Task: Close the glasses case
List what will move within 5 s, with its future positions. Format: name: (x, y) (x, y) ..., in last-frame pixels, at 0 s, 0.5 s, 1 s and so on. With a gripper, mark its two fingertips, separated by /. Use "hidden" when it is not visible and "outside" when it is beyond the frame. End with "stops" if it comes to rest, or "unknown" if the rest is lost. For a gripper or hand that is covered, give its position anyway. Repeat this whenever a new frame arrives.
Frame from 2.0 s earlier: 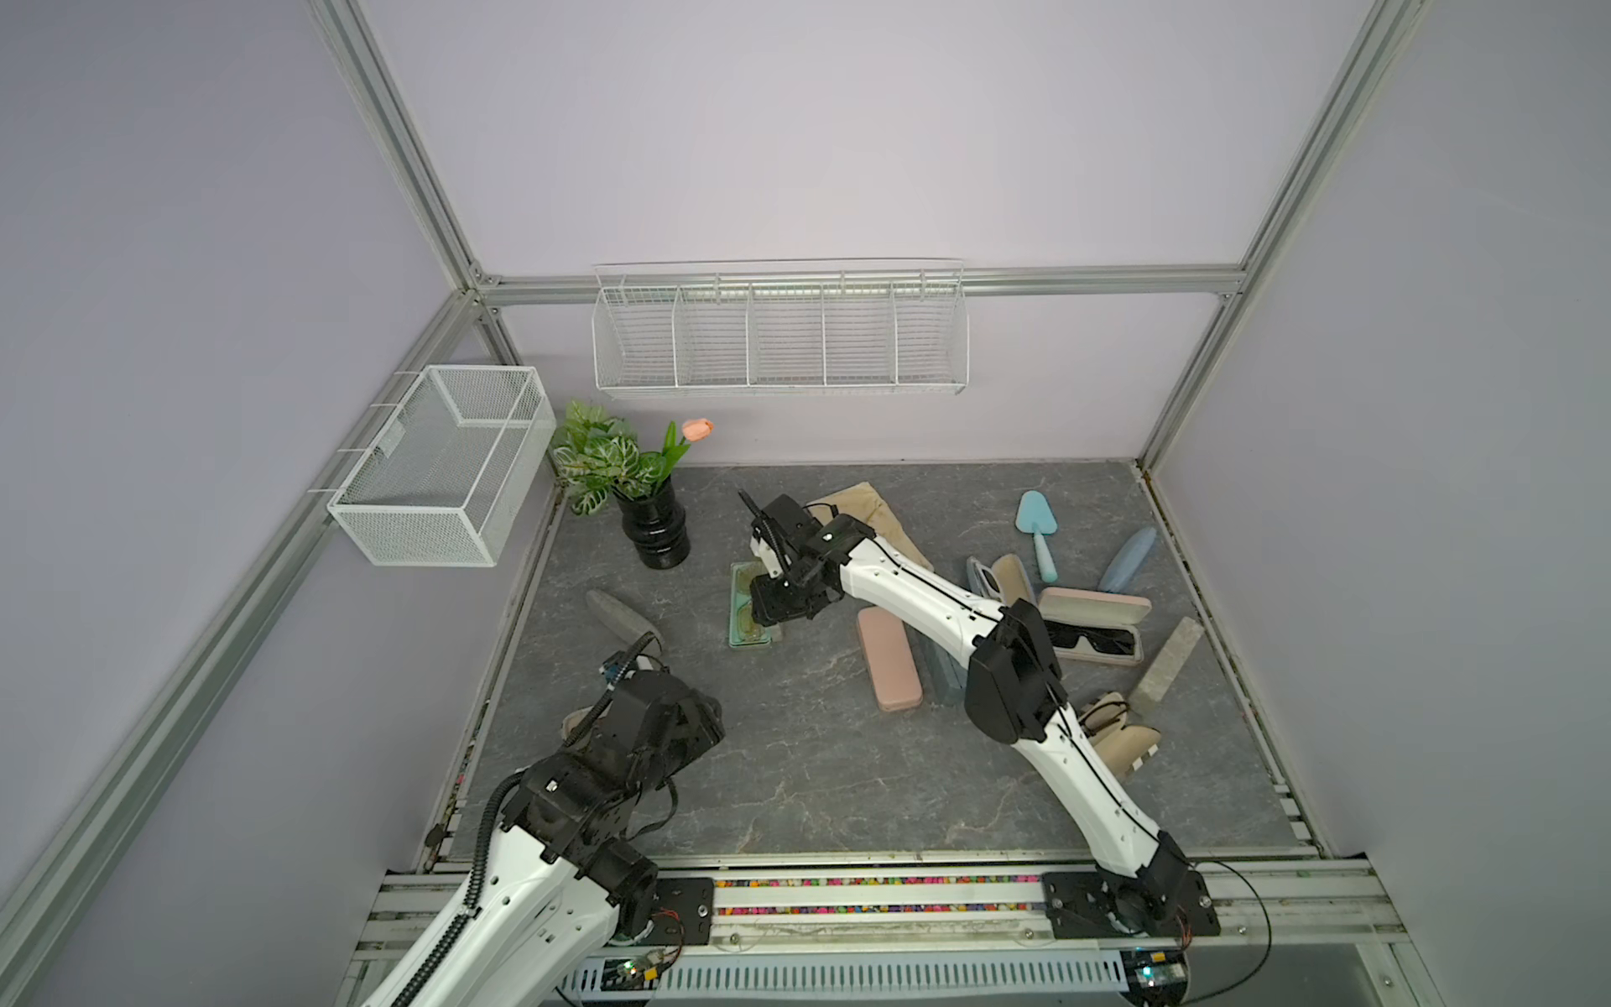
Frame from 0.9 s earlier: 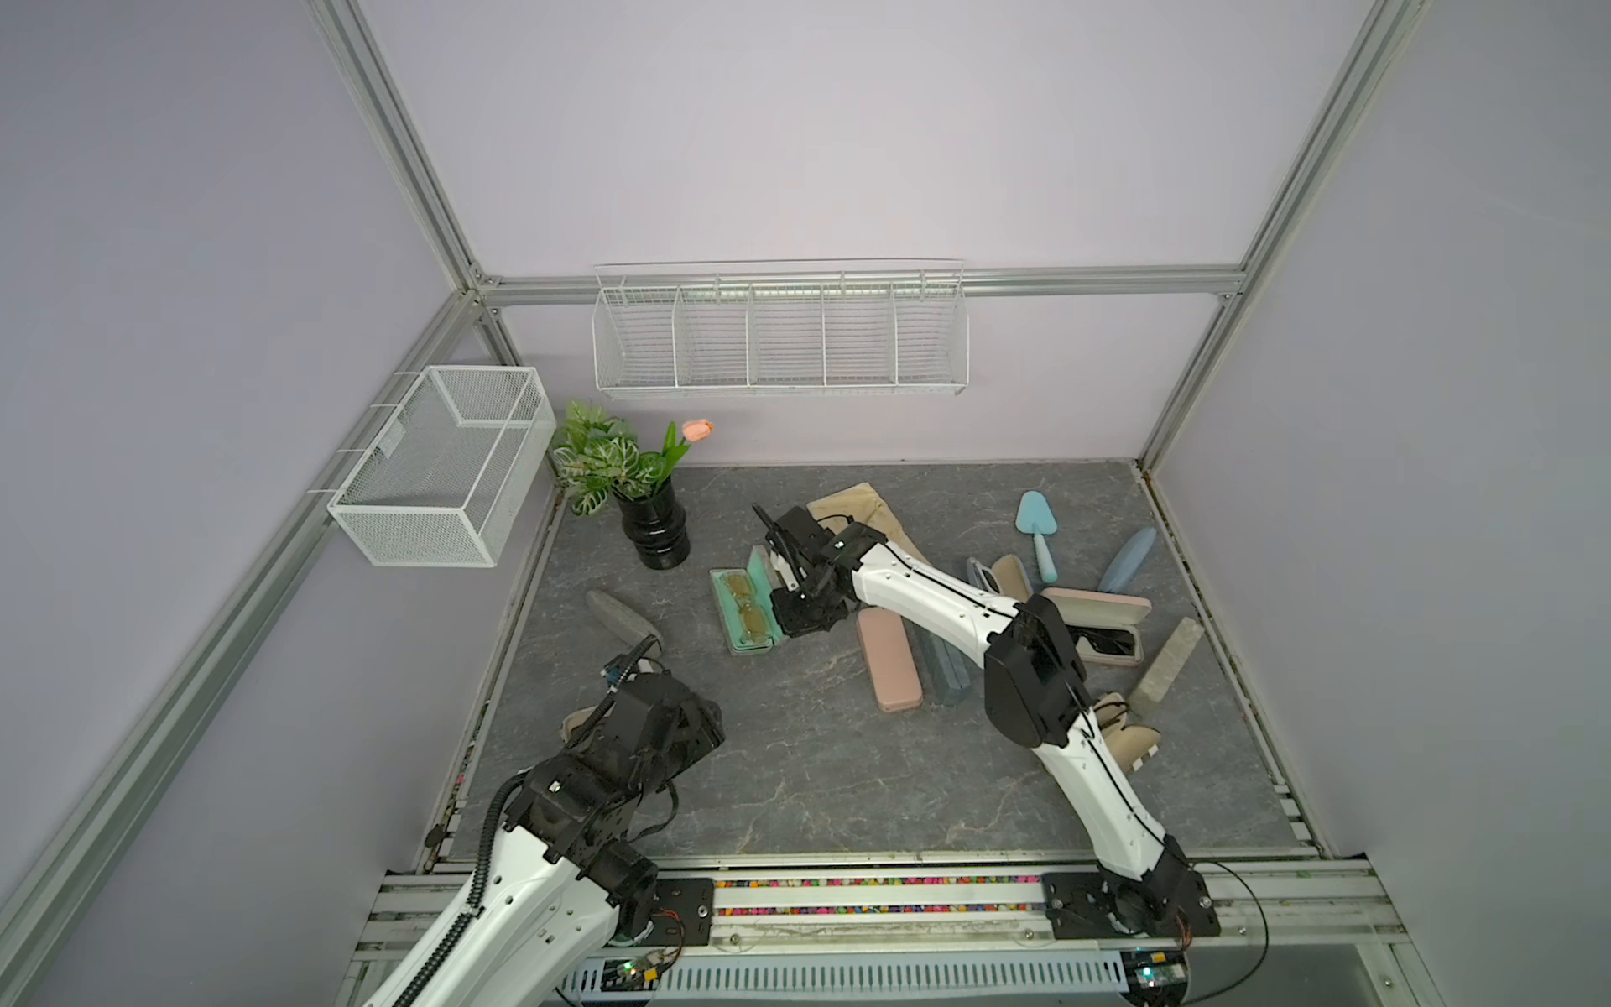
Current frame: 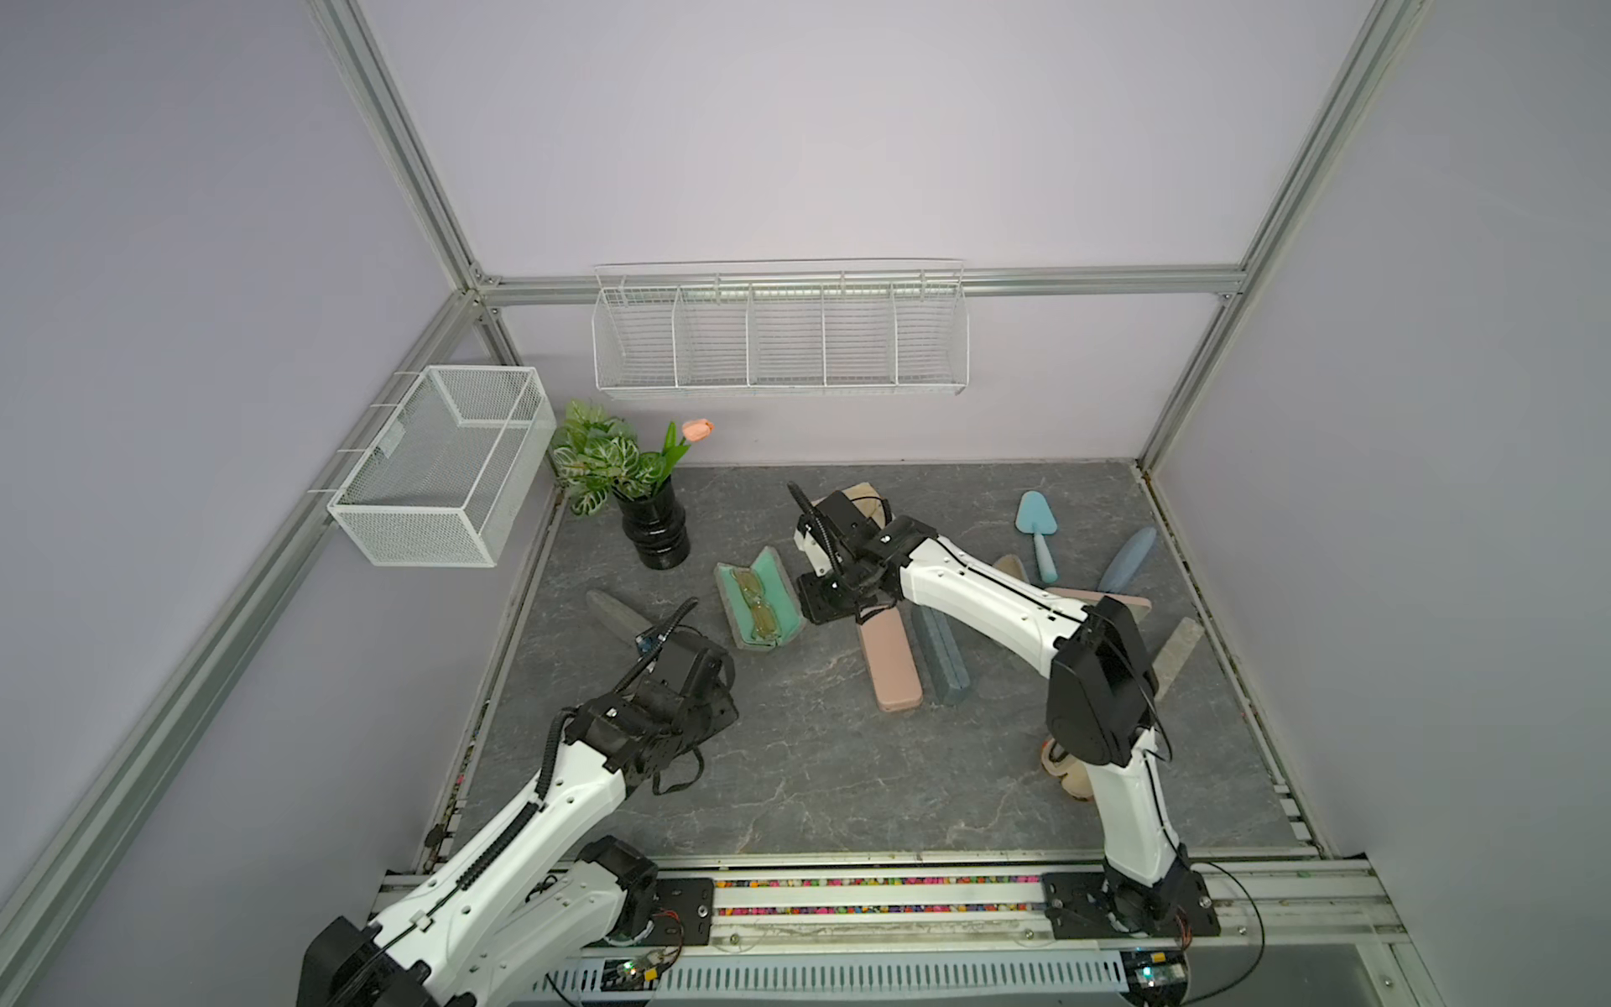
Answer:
grey glasses case with green lining: (760, 602) (760, 602) (759, 602) (756, 609) (783, 629) (804, 667) (804, 673) (807, 670) stops
robot's left gripper: (703, 712)/(722, 700) (687, 676)/(712, 657) (690, 670)/(716, 652) (690, 678)/(716, 659) (696, 696)/(720, 677) (712, 714)/(733, 696) (723, 713)/(744, 697) (734, 708)/(743, 701) (745, 707)/(746, 706) (761, 703)/(761, 703) (776, 694)/(776, 694)
robot's right gripper: (803, 612)/(818, 608) (787, 612)/(808, 605) (785, 612)/(801, 607) (786, 621)/(794, 619) (821, 649)/(829, 647) (847, 697)/(855, 695) (831, 685)/(846, 681) (823, 675)/(851, 667) (857, 647)/(862, 646) (864, 654)/(868, 653) (857, 662)/(863, 661)

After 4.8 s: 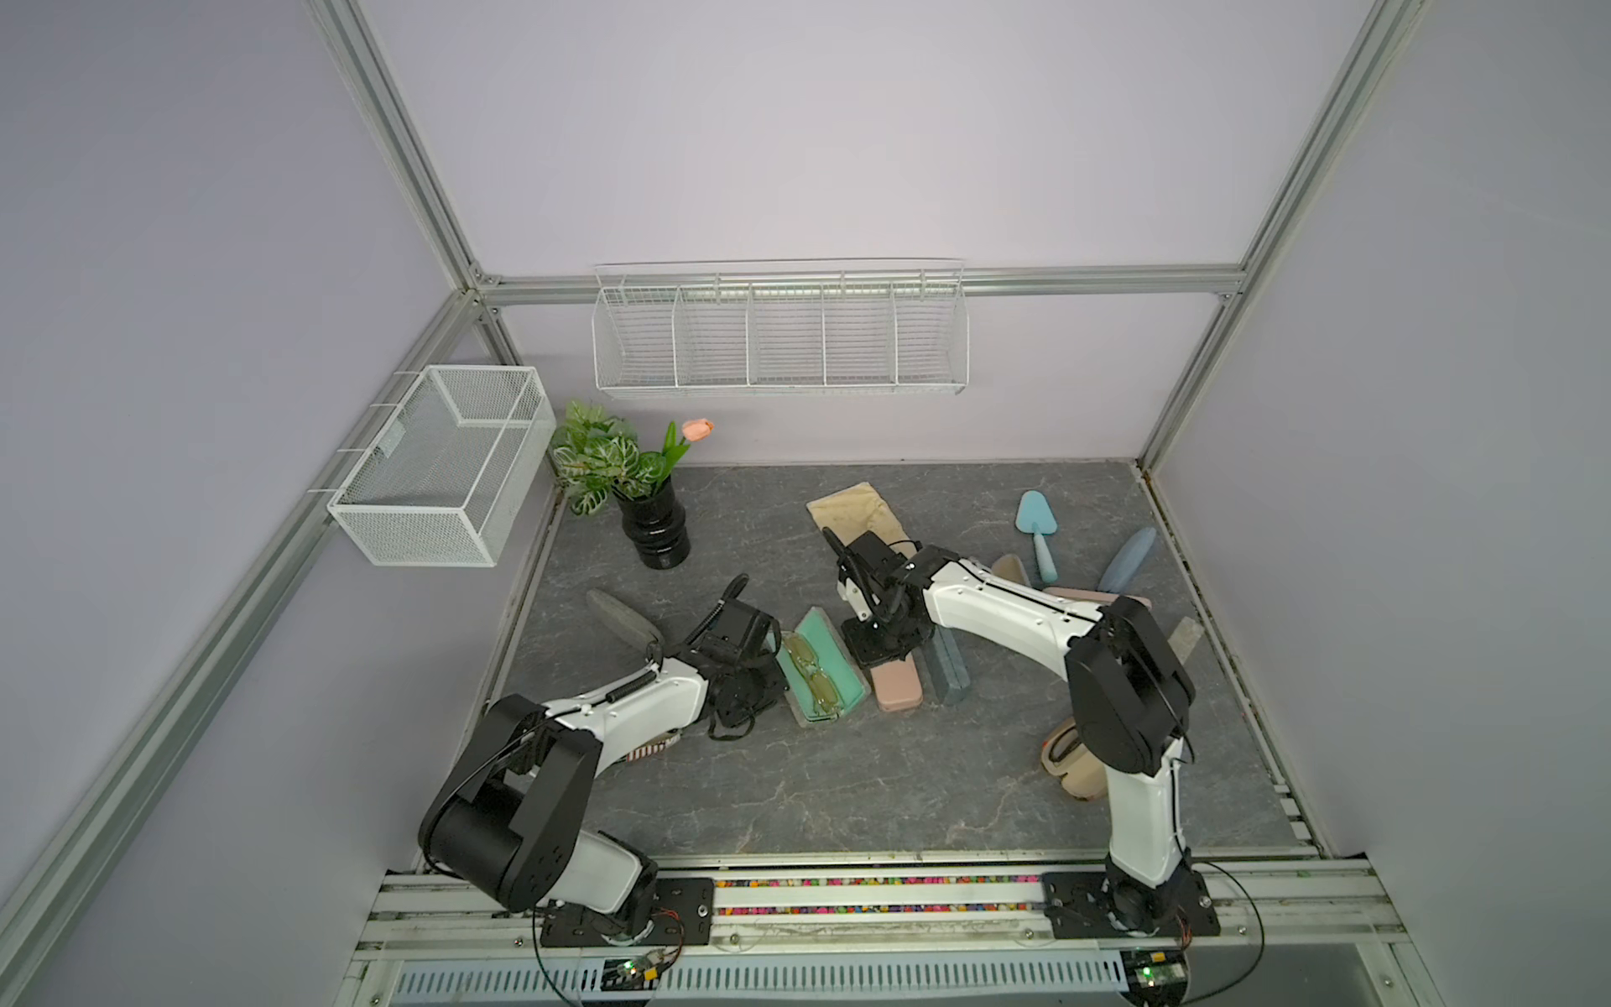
grey glasses case with green lining: (818, 665) (818, 665) (817, 665) (814, 663) (814, 662) (819, 658) (827, 654) (849, 652) stops
robot's left gripper: (773, 695)/(773, 695) (780, 685)/(781, 685) (800, 672)/(800, 671) (795, 662)/(795, 662) (730, 680)/(765, 658) (656, 732)/(695, 700) (652, 747)/(692, 714) (654, 740)/(702, 701) (629, 694)/(676, 650) (646, 703)/(683, 666) (644, 726)/(670, 688)
robot's right gripper: (861, 661)/(865, 659) (850, 663)/(856, 661) (832, 672)/(838, 669) (843, 661)/(866, 652) (811, 661)/(859, 641) (803, 682)/(841, 664) (820, 674)/(839, 666) (851, 666)/(879, 657) (844, 641)/(886, 627) (856, 668)/(896, 650) (855, 673)/(893, 655)

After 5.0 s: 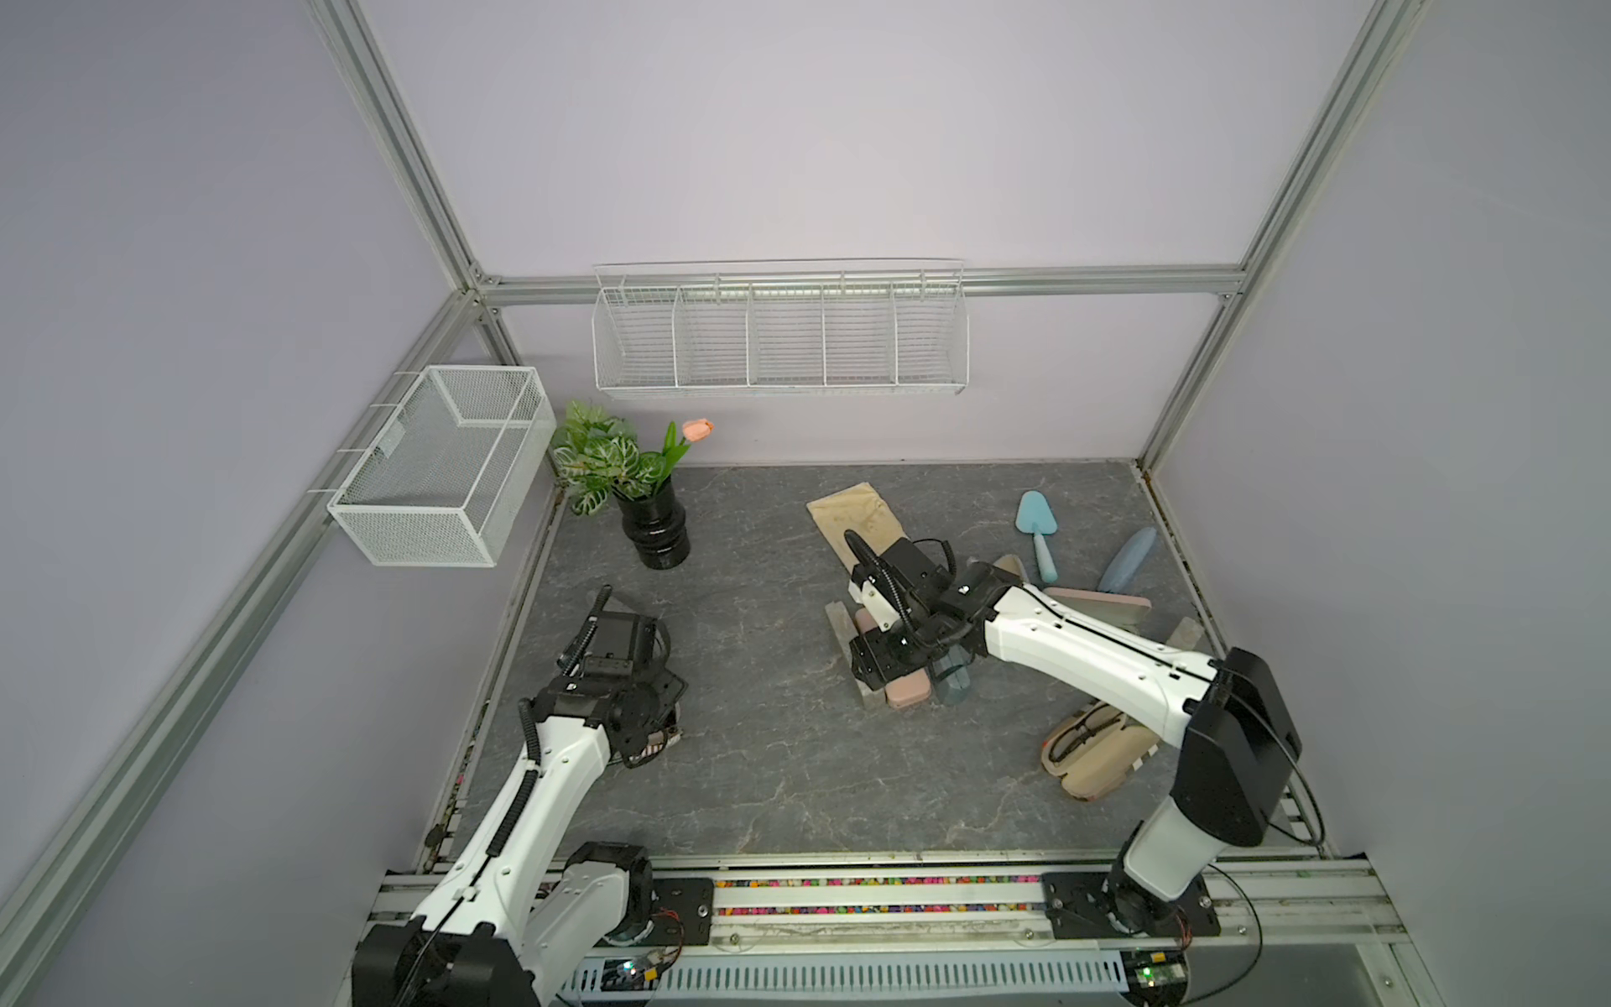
striped glasses case with brown sunglasses: (622, 730) (622, 730) (622, 730) (622, 727) (622, 725) (622, 723) (646, 718) (716, 695) (765, 678) stops
robot's left gripper: (643, 725)/(669, 687) (626, 717)/(646, 684) (619, 718)/(637, 687) (619, 710)/(633, 686) (624, 703)/(634, 687) (637, 699)/(641, 693) (652, 690)/(652, 688) (745, 668)/(746, 667) (792, 662)/(793, 661) (797, 658)/(809, 651) (791, 633)/(808, 620)
robot's right gripper: (856, 673)/(894, 655) (855, 672)/(893, 655) (853, 675)/(891, 658) (848, 672)/(885, 656) (843, 671)/(881, 655) (843, 670)/(881, 654) (844, 669)/(881, 653) (857, 654)/(896, 640) (870, 637)/(911, 624) stops

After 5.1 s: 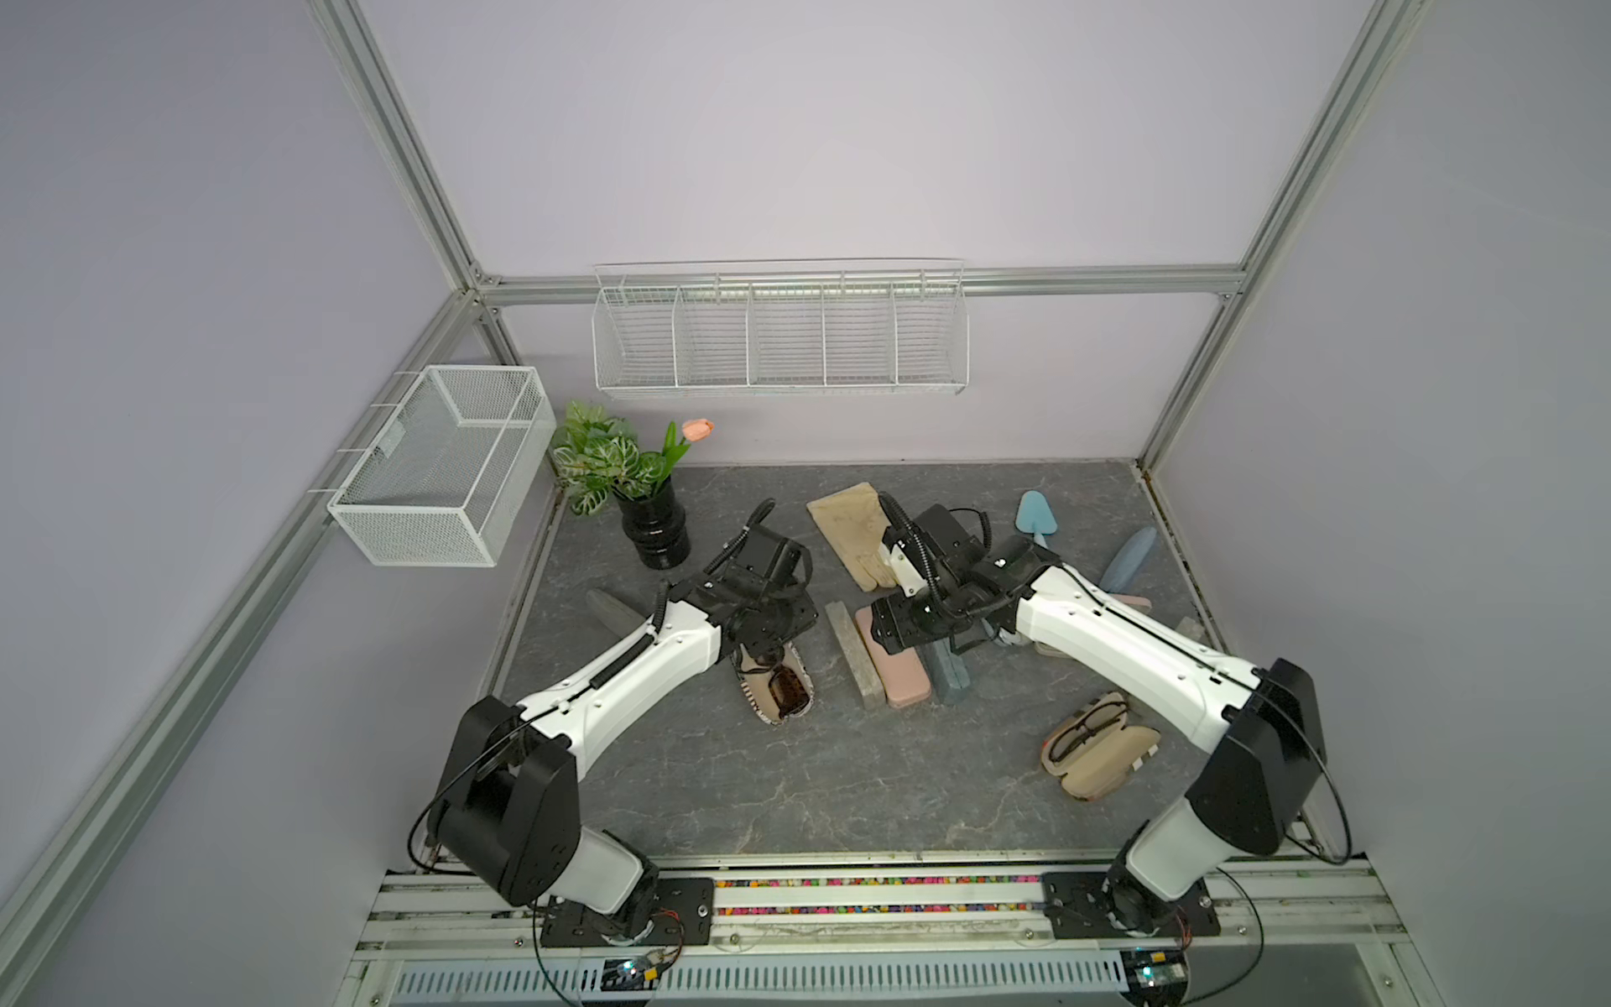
robot's left gripper: (789, 626)/(807, 614) (749, 654)/(750, 653) (721, 708)/(721, 708) (724, 720)/(725, 719) (742, 707)/(742, 707) (748, 702)/(748, 702) (751, 696)/(751, 696) (758, 686)/(758, 686) (758, 668)/(760, 667) (748, 673)/(789, 643) (777, 672)/(798, 660)
robot's right gripper: (874, 635)/(916, 622) (843, 638)/(849, 635) (820, 664)/(827, 661) (816, 667)/(825, 663) (810, 671)/(820, 666) (802, 672)/(813, 666) (798, 672)/(810, 666) (784, 680)/(796, 674) (784, 673)/(805, 663) (846, 629)/(896, 616) (903, 634)/(956, 627)

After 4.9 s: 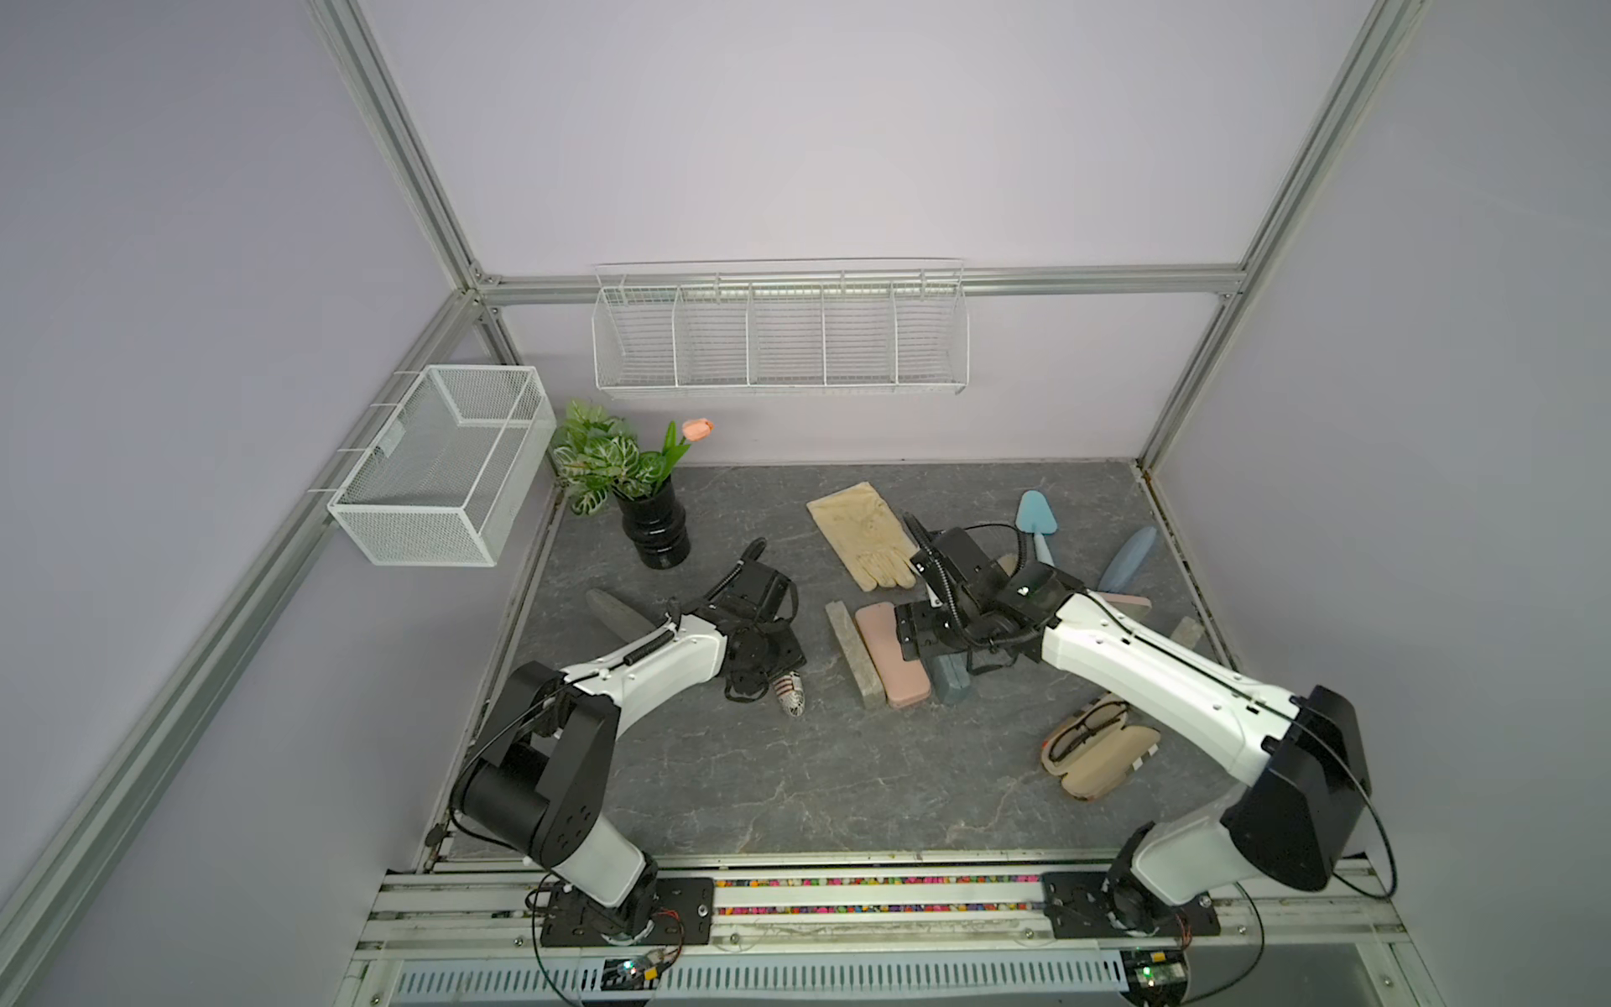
striped glasses case with brown sunglasses: (778, 667) (756, 649) (729, 633) (710, 624) stops
light blue glasses case with white sunglasses: (1002, 602) (1002, 602) (1002, 602) (1002, 602) (1002, 602) (1002, 602) (998, 600) (992, 598) (992, 587) (957, 602) (892, 659)
robot's left gripper: (772, 676)/(799, 661) (767, 662)/(783, 653) (725, 640)/(740, 632) (703, 632)/(718, 624) (698, 636)/(727, 620) (697, 626)/(726, 609) (695, 621)/(725, 603) (693, 627)/(722, 609) (692, 631)/(721, 613) (687, 635)/(716, 615) (680, 691)/(711, 669)
robot's right gripper: (899, 634)/(952, 626) (930, 614)/(984, 611) (968, 577)/(1020, 581) (986, 565)/(1034, 568) (1003, 572)/(1034, 571) (1013, 580)/(1035, 579) (1017, 584)/(1025, 584) (1012, 581)/(1018, 580) (1012, 577)/(1017, 577) (1011, 544)/(1017, 544) (895, 641)/(901, 639)

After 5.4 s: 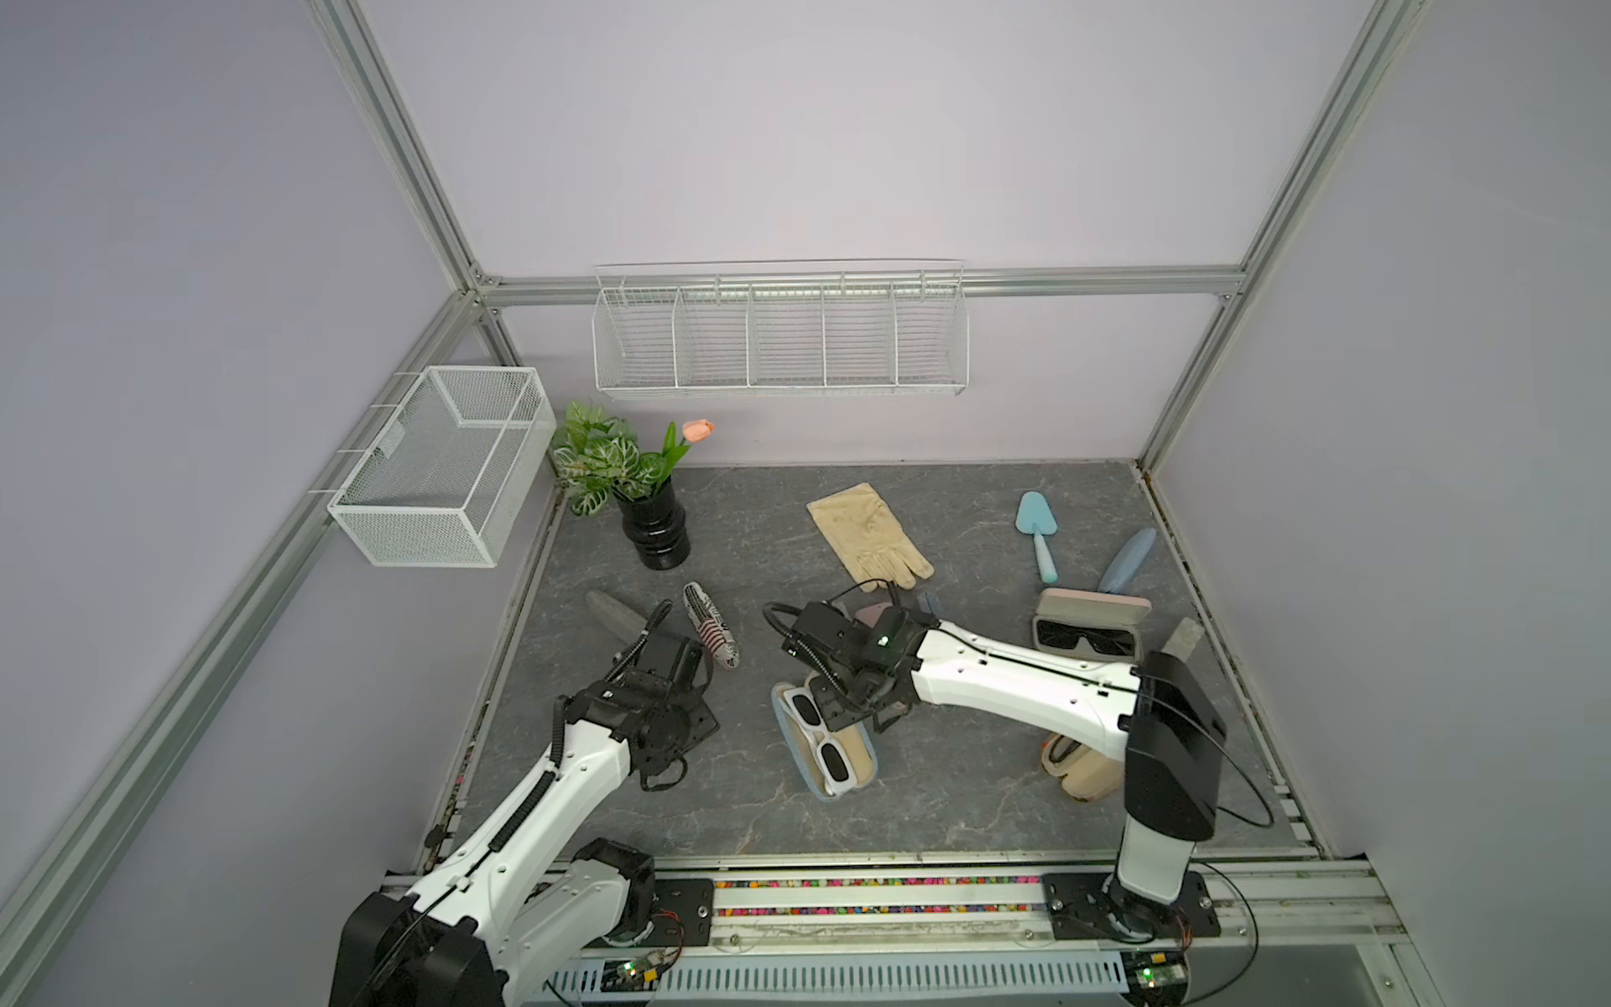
robot's left gripper: (672, 746)/(703, 721) (680, 750)/(711, 725) (685, 748)/(715, 724) (713, 745)/(728, 734) (745, 751)/(745, 751) (761, 751)/(762, 750) (764, 752)/(764, 752) (765, 749)/(765, 749) (779, 734)/(780, 733) (774, 728)/(776, 727) (756, 718)/(758, 717)
robot's right gripper: (841, 701)/(847, 699) (822, 713)/(827, 711) (806, 708)/(822, 702) (803, 702)/(830, 691) (836, 705)/(841, 703) (839, 727)/(845, 724) (831, 728)/(838, 726) (825, 724)/(833, 721) (805, 726)/(813, 723) (805, 721)/(823, 715) (802, 725)/(838, 711)

